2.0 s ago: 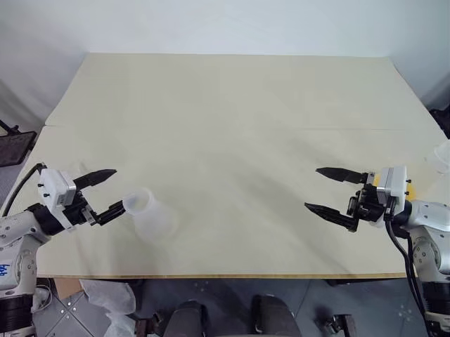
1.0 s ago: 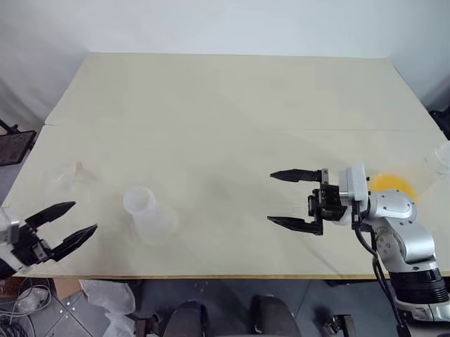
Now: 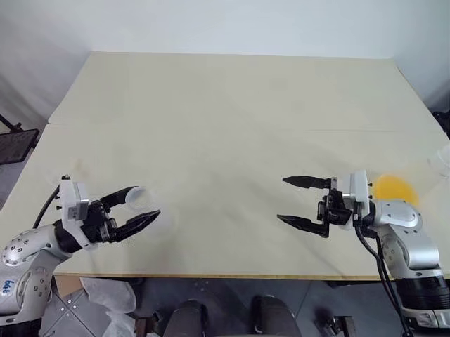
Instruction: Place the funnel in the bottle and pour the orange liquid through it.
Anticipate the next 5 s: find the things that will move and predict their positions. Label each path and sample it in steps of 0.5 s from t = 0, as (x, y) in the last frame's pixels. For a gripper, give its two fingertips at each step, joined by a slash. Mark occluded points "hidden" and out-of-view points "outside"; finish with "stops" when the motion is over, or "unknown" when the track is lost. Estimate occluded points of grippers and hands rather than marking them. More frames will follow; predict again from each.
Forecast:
small frosted plastic flask: (150, 216) (188, 202) (234, 186) (253, 179) (250, 179) (247, 178) (249, 178) (253, 179) (249, 178) (250, 179) (253, 179)
clear funnel: (69, 175) (71, 173) (73, 171) (75, 170) (71, 172) (69, 173) (70, 173) (74, 170) (71, 172) (86, 153) (116, 113)
left gripper: (139, 186)/(160, 211) (185, 175)/(199, 197) (240, 160)/(248, 186) (255, 150)/(262, 177) (233, 138)/(241, 168) (167, 142)/(186, 168) (38, 192)/(78, 196) (32, 201)/(72, 194) (64, 166)/(96, 161) (83, 153)/(99, 152) (118, 119)/(124, 121)
right gripper: (283, 180)/(277, 216) (306, 185)/(292, 217) (335, 190)/(312, 220) (339, 188)/(313, 217) (328, 182)/(303, 211) (305, 171)/(285, 202) (266, 165)/(256, 202) (262, 169)/(255, 207) (264, 172)/(255, 209) (276, 170)/(263, 205) (303, 162)/(282, 193)

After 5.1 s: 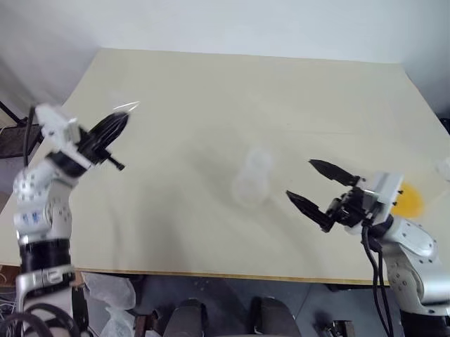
clear funnel: (122, 105) (237, 112) (247, 132) (251, 143) (252, 149) stops
large clear conical flask: (420, 185) (414, 180) (416, 180) (415, 180) (414, 180) (414, 180) (414, 180) (414, 180) (413, 179) (412, 178) (402, 166)
left gripper: (125, 112)/(129, 114) (224, 114)/(227, 120) (237, 133)/(239, 138) (255, 126)/(248, 150) (259, 120)/(246, 161) (211, 139)/(213, 169) (205, 153)/(212, 182) (210, 162)/(217, 192) (207, 159)/(215, 190) (206, 156)/(215, 188) (205, 153)/(214, 185)
right gripper: (309, 161)/(286, 191) (345, 177)/(313, 196) (347, 183)/(311, 199) (343, 183)/(308, 199) (351, 182)/(314, 197) (401, 185)/(366, 195) (449, 204)/(440, 209) (449, 172)/(440, 173) (449, 161)/(432, 163) (449, 152)/(424, 155) (438, 136)/(405, 140)

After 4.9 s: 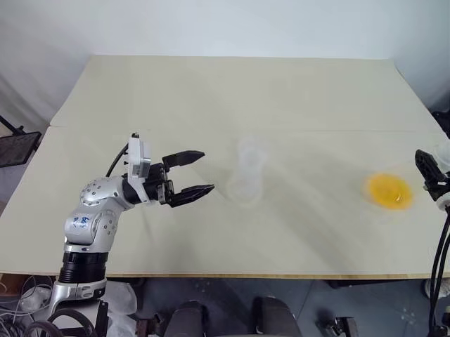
large clear conical flask: (411, 176) (355, 139) (310, 122) (310, 112) (311, 97) (310, 88) (306, 86) (302, 85) (302, 84) (302, 82) (304, 80)
left gripper: (205, 154)/(214, 186) (203, 151)/(213, 183) (204, 150)/(215, 181) (206, 150)/(217, 182) (207, 150)/(218, 182) (207, 150)/(219, 181) stops
right gripper: (449, 145)/(418, 150) (380, 107)/(344, 117) (314, 94)/(288, 118) (287, 97)/(279, 133) (278, 93)/(279, 128) (272, 90)/(278, 124) (267, 93)/(274, 126) (263, 95)/(272, 128) stops

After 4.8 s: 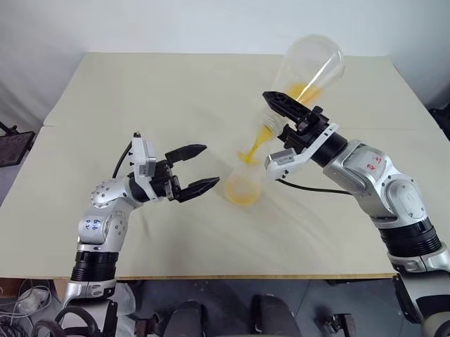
large clear conical flask: (304, 80) (305, 79) (306, 78) (307, 77) (308, 74) (311, 70) (313, 67) (308, 73) (344, 108) (390, 156) (399, 167)
right gripper: (263, 93)/(273, 126) (264, 92)/(273, 124) (265, 92)/(274, 124) (265, 92)/(275, 124) (266, 90)/(276, 122) (268, 86)/(277, 119) (269, 84)/(278, 118) (268, 85)/(275, 120) (352, 87)/(326, 101) (420, 127)/(387, 131) (446, 140)/(402, 141)

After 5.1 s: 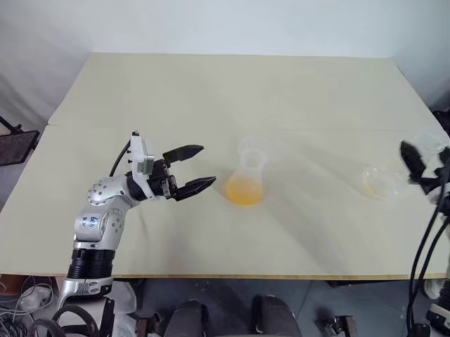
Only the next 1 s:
large clear conical flask: (399, 167) (402, 169) (407, 172)
left gripper: (204, 147)/(216, 178) (200, 145)/(212, 176) (172, 169)/(185, 198)
right gripper: (449, 140)/(403, 141) (449, 109)/(427, 106) (354, 181)/(338, 207)

